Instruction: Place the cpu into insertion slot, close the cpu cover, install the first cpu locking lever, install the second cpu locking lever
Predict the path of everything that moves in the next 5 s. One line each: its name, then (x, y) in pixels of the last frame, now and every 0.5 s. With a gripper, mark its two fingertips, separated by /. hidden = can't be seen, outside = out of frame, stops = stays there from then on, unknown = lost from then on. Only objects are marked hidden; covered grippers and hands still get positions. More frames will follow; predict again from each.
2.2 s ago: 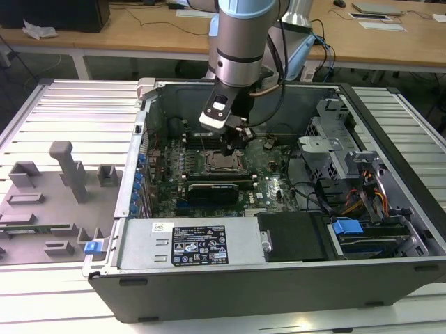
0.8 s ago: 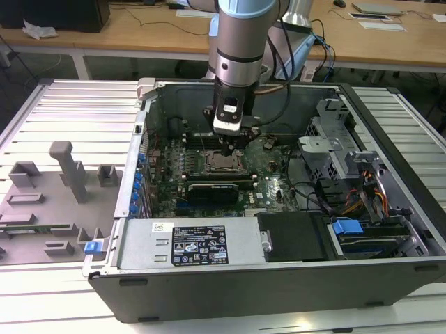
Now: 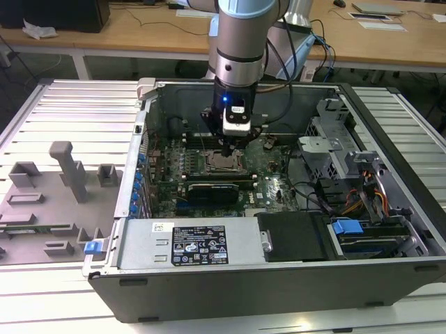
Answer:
gripper: (227, 155)/(227, 155) (227, 155)/(227, 155) (227, 156)/(227, 156) (227, 156)/(227, 156) (227, 157)/(227, 157) (228, 157)/(227, 157) (224, 158)/(223, 158) (218, 159)/(218, 159) (216, 160)/(216, 160) stops

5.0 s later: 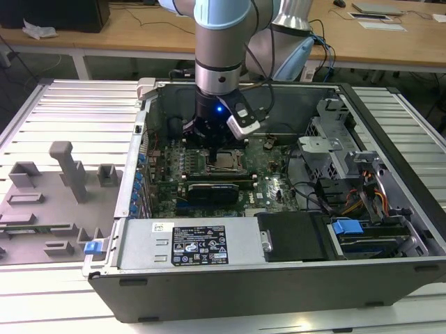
gripper: (213, 160)/(213, 160) (211, 159)/(211, 159) (211, 160)/(211, 161) (211, 161)/(211, 161) (213, 161)/(212, 161) (213, 160)/(213, 160) (213, 158)/(213, 158) (224, 158)/(223, 158) (225, 157)/(224, 157) (226, 151)/(225, 151) (226, 149)/(226, 149)

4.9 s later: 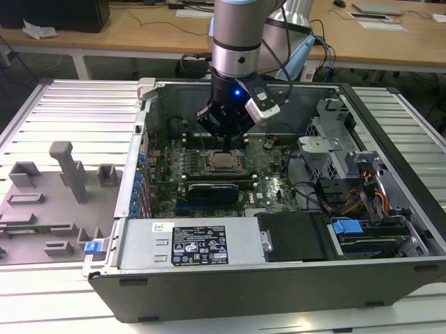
gripper: (226, 149)/(226, 149) (226, 149)/(226, 149) (226, 149)/(226, 149) (226, 149)/(226, 149) (221, 149)/(221, 149) (207, 149)/(207, 149) (200, 149)/(200, 149) (198, 145)/(197, 145) (196, 140)/(195, 140) (195, 136)/(195, 136) (195, 136)/(195, 136)

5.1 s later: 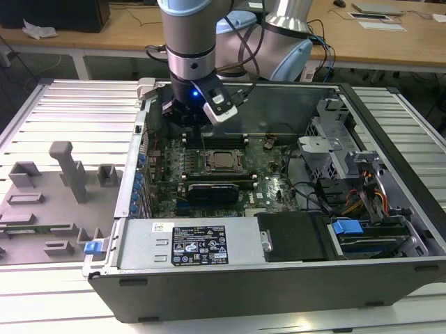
metal CPU locking lever: (203, 141) (213, 143) (218, 144) stops
gripper: (196, 136)/(196, 136) (203, 136)/(203, 136) (211, 136)/(210, 136) (214, 136)/(214, 136) (216, 136)/(216, 136) (220, 136)/(220, 136) (220, 139)/(220, 139) (221, 140)/(221, 140) stops

